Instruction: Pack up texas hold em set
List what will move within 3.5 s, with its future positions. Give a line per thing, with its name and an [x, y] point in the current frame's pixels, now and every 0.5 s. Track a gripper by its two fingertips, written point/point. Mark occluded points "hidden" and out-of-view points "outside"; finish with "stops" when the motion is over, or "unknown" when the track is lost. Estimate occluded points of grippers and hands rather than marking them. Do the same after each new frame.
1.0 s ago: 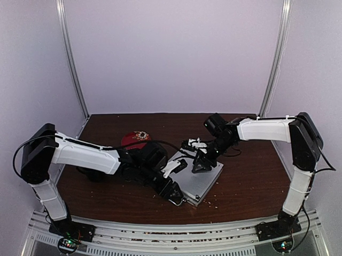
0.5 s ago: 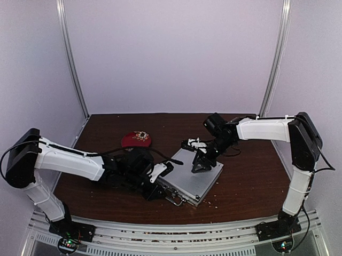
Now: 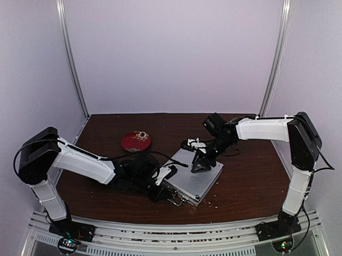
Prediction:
robot's left gripper: [170, 196]/[170, 196] [172, 196]/[172, 196] [172, 196]/[173, 196] [168, 194]/[169, 194] [154, 150]/[155, 151] [123, 108]/[139, 118] [112, 113]/[132, 121] [113, 112]/[134, 121]
robot's right gripper: [193, 172]/[194, 165] [193, 173]/[194, 165] [192, 172]/[193, 165] [193, 172]/[193, 165] [210, 144]/[214, 135] [230, 103]/[248, 95] [243, 104]/[263, 103] [244, 102]/[263, 101]

